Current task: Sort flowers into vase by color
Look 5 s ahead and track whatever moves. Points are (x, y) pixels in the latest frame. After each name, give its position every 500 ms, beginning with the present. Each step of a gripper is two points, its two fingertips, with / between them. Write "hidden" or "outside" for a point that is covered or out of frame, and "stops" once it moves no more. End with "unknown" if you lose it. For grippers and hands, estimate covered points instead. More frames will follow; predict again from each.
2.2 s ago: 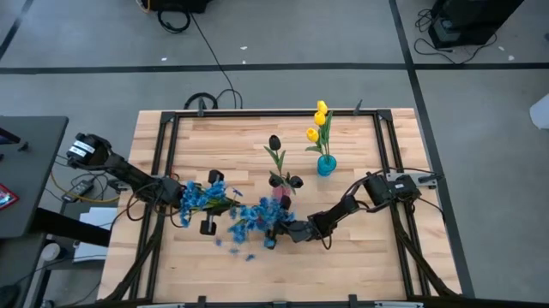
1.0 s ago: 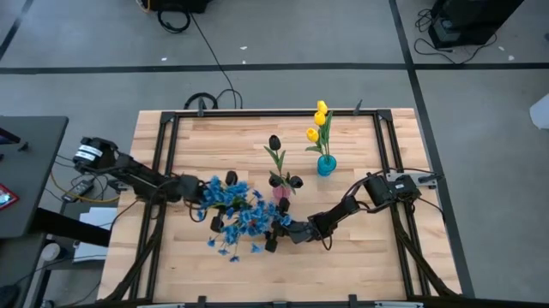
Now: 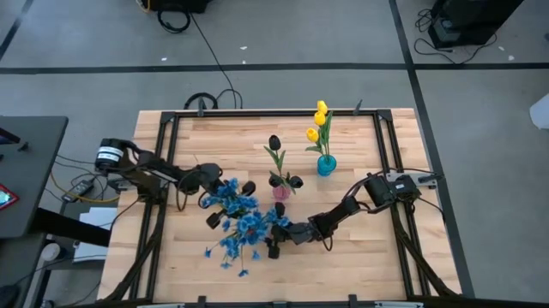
blue flower bunch: (234, 207) (235, 210) (238, 210) (241, 215) (239, 218) stops
robot's left gripper: (252, 224)/(251, 225) (250, 228)/(249, 228) (253, 227)/(252, 228) (256, 229)/(254, 231) (258, 219)/(247, 228) (252, 214)/(240, 222) (250, 198)/(239, 208) (245, 194)/(235, 205) (242, 186)/(235, 198) (231, 180)/(227, 193) (224, 180)/(220, 193)
robot's right gripper: (252, 235)/(255, 220) (252, 238)/(254, 223) (253, 238)/(254, 223) (253, 238)/(254, 223) (252, 238)/(254, 223) (253, 238)/(254, 223) (253, 238)/(254, 223) (255, 241)/(257, 222) (276, 230)/(280, 210) (306, 203)/(309, 185) (327, 190)/(328, 173)

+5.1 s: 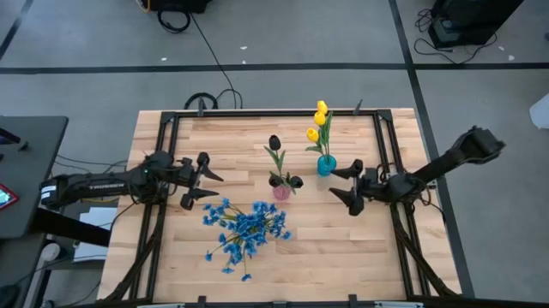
robot's left gripper: (224, 181)/(219, 194) (218, 178)/(214, 191) (214, 178)/(211, 191) (214, 179)/(211, 192) (215, 174)/(212, 187) stops
robot's right gripper: (328, 189)/(330, 172) (338, 181)/(340, 163) (353, 172)/(354, 157) (346, 179)/(347, 168) (345, 174)/(347, 166) stops

